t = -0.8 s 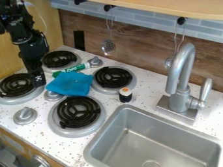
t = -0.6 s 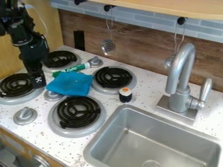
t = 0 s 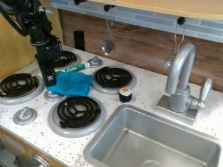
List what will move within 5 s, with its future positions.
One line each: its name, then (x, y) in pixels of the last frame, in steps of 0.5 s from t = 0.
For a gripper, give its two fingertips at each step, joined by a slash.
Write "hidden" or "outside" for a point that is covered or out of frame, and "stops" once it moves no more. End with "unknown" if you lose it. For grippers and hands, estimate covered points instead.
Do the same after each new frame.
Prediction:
toy sushi roll: (125, 95) (125, 95) (125, 95) (125, 95) (125, 95) (125, 95) (125, 95) (126, 95) (120, 100) (104, 97) (96, 93)
black robot gripper: (51, 85)/(51, 74) (69, 81)/(70, 70) (86, 85)/(88, 74) (101, 91)/(105, 79) (114, 98)/(121, 86) (120, 101)/(127, 90) (122, 104)/(129, 93) (124, 103)/(128, 95) (118, 107)/(122, 99) (103, 105)/(106, 97) (97, 100)/(99, 92)

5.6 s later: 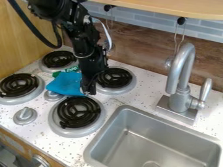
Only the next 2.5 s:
toy sushi roll: (87, 88) (67, 82) (52, 79) (41, 86) (33, 91) (33, 94)
black robot gripper: (90, 94)/(91, 86) (70, 88)/(71, 80) (56, 85)/(55, 78) (45, 91)/(44, 83) (36, 97)/(36, 89) (36, 100)/(37, 88)

